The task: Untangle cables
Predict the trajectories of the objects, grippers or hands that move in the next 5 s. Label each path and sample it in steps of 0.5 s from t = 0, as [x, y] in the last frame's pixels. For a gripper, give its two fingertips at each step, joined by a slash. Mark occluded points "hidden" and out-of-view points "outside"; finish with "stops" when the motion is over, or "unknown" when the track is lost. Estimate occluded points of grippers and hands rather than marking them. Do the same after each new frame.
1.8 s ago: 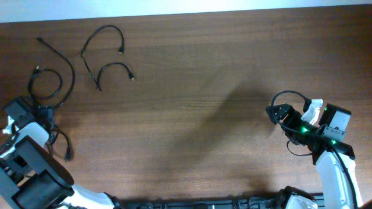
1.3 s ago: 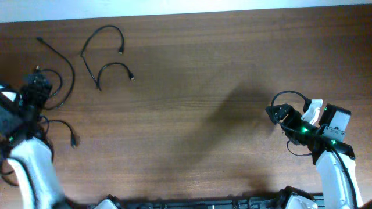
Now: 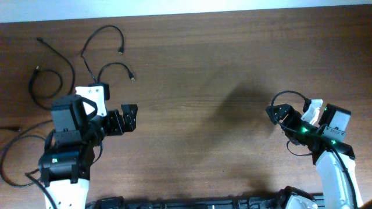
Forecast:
robot's left gripper: [108, 110]/[137, 107] [95, 124]/[131, 128] [88, 144]/[129, 152] [93, 164]/[133, 172] [70, 145]/[110, 141] [87, 124]/[116, 117] [82, 131]/[109, 120] [93, 124]/[125, 123] stops
robot's right gripper: [267, 109]/[281, 123] [267, 109]/[281, 123] [267, 109]/[281, 123] [267, 109]/[281, 123] [267, 109]/[281, 123] [267, 109]/[281, 123] [267, 109]/[281, 123] [267, 109]/[281, 123] [267, 109]/[281, 123] [259, 110]/[274, 122] [263, 104]/[288, 111]

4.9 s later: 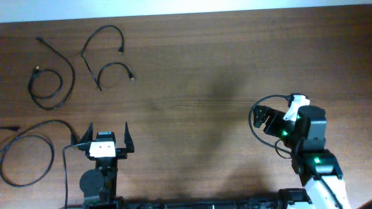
robot's right gripper: [256, 107]/[280, 114] [268, 97]/[295, 102] [265, 97]/[291, 99] [268, 99]/[295, 99] [275, 110]/[307, 105] [265, 113]/[295, 107] [264, 112]/[293, 108] [260, 117]/[290, 113] stops

